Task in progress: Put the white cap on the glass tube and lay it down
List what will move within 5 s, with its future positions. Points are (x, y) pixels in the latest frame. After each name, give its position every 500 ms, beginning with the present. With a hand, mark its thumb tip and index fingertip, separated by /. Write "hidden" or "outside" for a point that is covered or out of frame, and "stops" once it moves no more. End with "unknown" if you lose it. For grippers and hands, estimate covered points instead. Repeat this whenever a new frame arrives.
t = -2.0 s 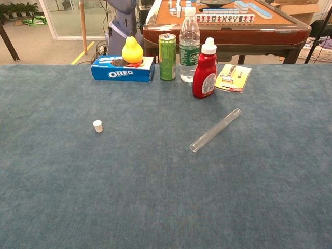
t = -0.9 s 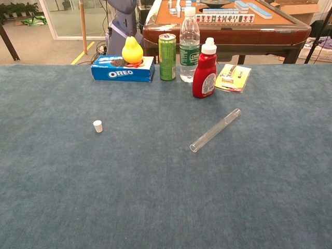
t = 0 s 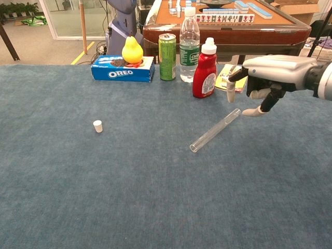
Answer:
clear glass test tube: (215, 130) (215, 130) (215, 130) (216, 130) (217, 127) (219, 117) (221, 107) (226, 76) (244, 56) (259, 56) (261, 62)
left robot hand: outside outside outside outside outside outside outside outside outside (40, 96)/(64, 67) (88, 106)/(104, 89)
right robot hand: (243, 113)/(231, 102) (229, 125)/(219, 116) (219, 133)/(210, 125) (218, 134)/(211, 128) (218, 131)/(214, 125) (219, 122)/(214, 115) (221, 112)/(217, 105) (227, 80)/(222, 73) (245, 62)/(242, 55) (259, 62)/(256, 55) (261, 68)/(259, 60)

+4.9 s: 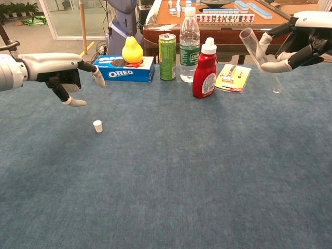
clear glass test tube: (261, 61) (261, 67) (264, 72) (264, 75) (263, 76) (263, 77) (263, 79) (244, 74) (205, 73) (185, 71) (176, 71)
small white cap: (98, 126) (98, 126) (98, 126) (98, 126) (98, 126) (98, 126) (98, 125) (89, 90) (91, 31) (114, 17) (135, 26)
left robot hand: (86, 103)/(103, 86) (98, 118)/(111, 104) (99, 126)/(109, 114) (98, 128)/(104, 119) (97, 130)/(103, 121) (97, 130)/(101, 122) (97, 128)/(100, 121) (89, 93)/(90, 85) (91, 35)/(90, 24) (114, 22)/(113, 9) (134, 31)/(135, 18)
right robot hand: (261, 66)/(259, 59) (261, 73)/(258, 65) (264, 77)/(260, 70) (264, 80)/(260, 72) (264, 81)/(260, 74) (263, 83)/(260, 75) (263, 84)/(259, 77) (245, 79)/(241, 73) (206, 78)/(203, 71) (185, 76)/(184, 70) (175, 75)/(175, 69)

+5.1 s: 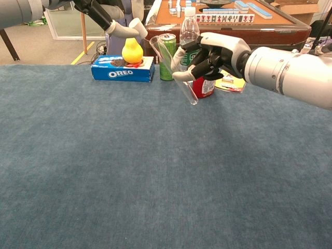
clear glass test tube: (174, 71) (172, 72) (171, 72) (169, 69) (167, 66) (172, 70) (191, 85) (183, 115) (176, 132) (178, 140) (178, 140)
small white cap: (139, 28) (145, 34) (147, 36) (147, 37) (147, 32) (142, 37) (152, 72) (143, 115) (137, 136) (138, 150) (138, 150)
left robot hand: (138, 33)/(139, 21) (144, 38)/(145, 26) (147, 41)/(147, 29) (147, 42)/(147, 29) (148, 37)/(147, 24) (140, 40)/(156, 15) (108, 40)/(108, 0) (82, 45)/(76, 0) (72, 45)/(63, 0) (62, 45)/(52, 0) outside
right robot hand: (173, 75)/(173, 69) (171, 77)/(172, 70) (170, 76)/(170, 70) (168, 74)/(168, 67) (164, 70)/(165, 63) (168, 71)/(169, 64) (185, 88)/(184, 81) (177, 119)/(175, 112) (174, 129)/(171, 117) (193, 108)/(184, 81) outside

